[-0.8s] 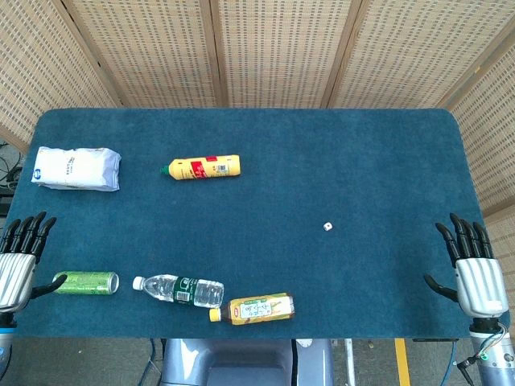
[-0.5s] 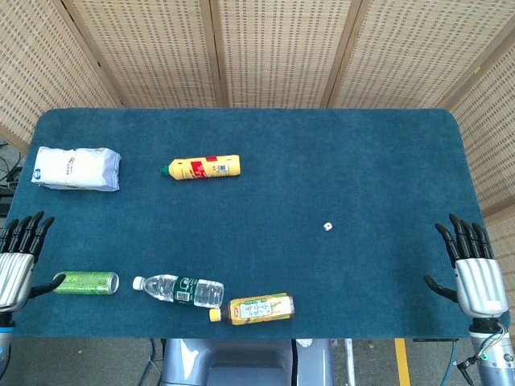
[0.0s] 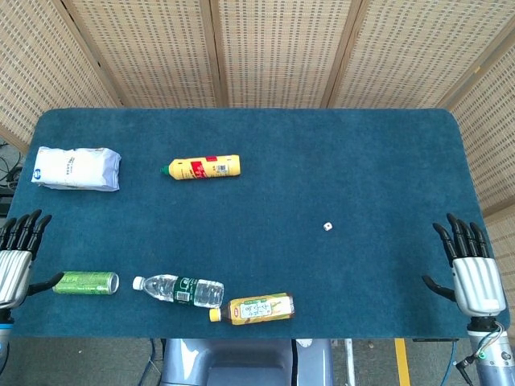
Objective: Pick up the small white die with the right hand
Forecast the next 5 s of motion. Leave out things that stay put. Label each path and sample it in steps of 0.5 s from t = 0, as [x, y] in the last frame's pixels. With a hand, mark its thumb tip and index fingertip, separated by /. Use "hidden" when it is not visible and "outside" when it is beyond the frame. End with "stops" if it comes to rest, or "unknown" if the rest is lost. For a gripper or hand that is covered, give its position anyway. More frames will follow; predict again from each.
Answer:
left robot hand: [63, 273]/[51, 216] [61, 273]/[48, 215] [62, 273]/[50, 216] [65, 273]/[53, 216] [66, 273]/[54, 216] [67, 273]/[55, 216] [67, 273]/[57, 216] [68, 273]/[58, 216] stops
right robot hand: [423, 277]/[434, 224] [422, 277]/[432, 225] [413, 271]/[420, 219] [370, 237]/[366, 202] [353, 229]/[349, 206] [341, 231]/[338, 215] [334, 232]/[331, 218] [330, 232]/[326, 221] stops

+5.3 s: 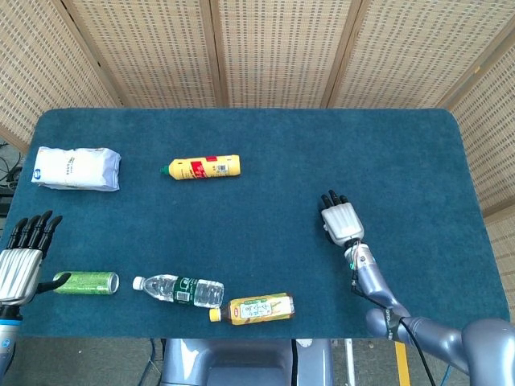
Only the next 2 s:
small white die: [327, 227] [327, 227] [330, 222] hidden [340, 240]
right robot hand: [327, 231]/[326, 223] [327, 231]/[327, 223] [330, 226]/[329, 218] [338, 217]/[335, 205] [343, 215]/[336, 193]

